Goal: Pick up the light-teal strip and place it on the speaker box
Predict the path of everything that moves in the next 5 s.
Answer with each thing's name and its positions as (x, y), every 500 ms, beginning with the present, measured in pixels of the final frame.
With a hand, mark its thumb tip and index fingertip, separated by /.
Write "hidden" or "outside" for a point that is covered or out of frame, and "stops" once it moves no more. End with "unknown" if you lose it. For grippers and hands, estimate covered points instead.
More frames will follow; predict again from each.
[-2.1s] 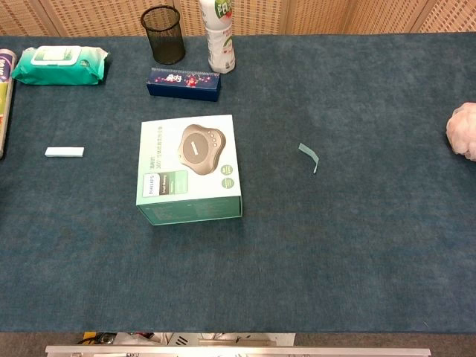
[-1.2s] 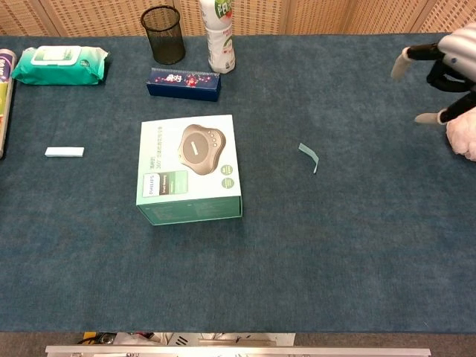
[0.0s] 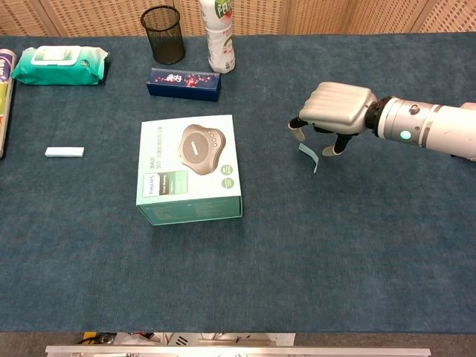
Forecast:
light-teal paper strip: (311, 155) (310, 158) (309, 163) (309, 163) (309, 163) (309, 163) (309, 163) (311, 164) (312, 166) (304, 161) (263, 133)
right robot hand: (324, 153)/(303, 141) (317, 153)/(298, 142) (318, 150)/(299, 139) (318, 156)/(301, 146) (310, 159)/(297, 149) (311, 154)/(300, 146) (310, 156)/(301, 148) (310, 156)/(303, 150) (309, 156)/(306, 152) (305, 149)/(305, 146) (277, 123)/(277, 119)

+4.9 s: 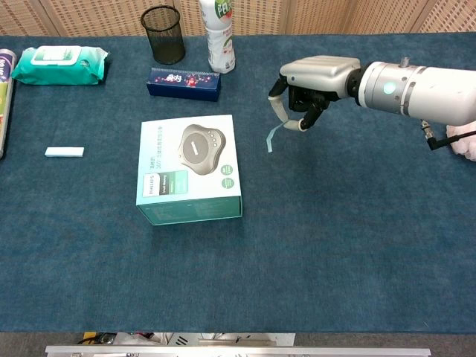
light-teal paper strip: (272, 135) (227, 126) (187, 139) (199, 136) (197, 144) (199, 137) (199, 144) (205, 144) stops
right robot hand: (286, 125)/(286, 121) (242, 116)/(242, 113) (202, 129)/(203, 125) (212, 126)/(213, 121) (210, 132)/(212, 128) (210, 124)/(210, 120) (210, 130)/(210, 126) (213, 134)/(205, 120) (215, 139)/(193, 110) (240, 90)/(222, 59) (356, 41)/(347, 26)

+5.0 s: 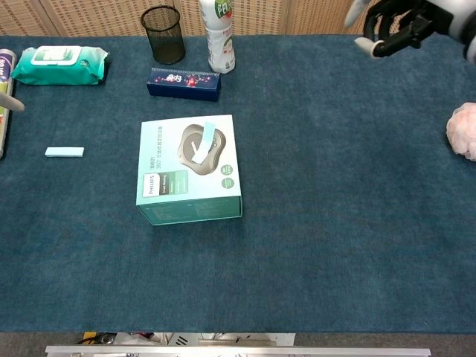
right robot hand: (356, 41)/(347, 26) (395, 24)/(386, 11) (399, 23)/(390, 13) (407, 21)/(398, 12) (418, 20)/(408, 11) (427, 19)/(417, 10) (433, 17)/(424, 8) (438, 16)/(428, 7) (439, 16)/(429, 7) stops
left robot hand: (0, 141)/(23, 108) (63, 162)/(106, 134) (112, 165)/(161, 141) (133, 165)/(184, 142) (141, 175)/(193, 155) (147, 178)/(199, 159) (152, 178)/(204, 158) (153, 177)/(206, 158) (148, 175)/(200, 156) stops

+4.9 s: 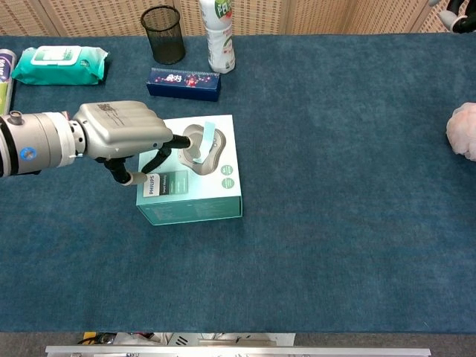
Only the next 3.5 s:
right robot hand: (440, 14)/(431, 5) (446, 14)/(437, 5) (452, 12)/(443, 3) (456, 11)/(447, 2) (454, 11)/(445, 2) (453, 11)/(444, 2) (457, 9)/(448, 0) outside
left robot hand: (146, 177)/(199, 157) (149, 181)/(202, 163) (151, 177)/(203, 157) (152, 174)/(203, 154) (148, 174)/(199, 154) (144, 177)/(196, 157) (140, 173)/(192, 149) (125, 150)/(176, 114)

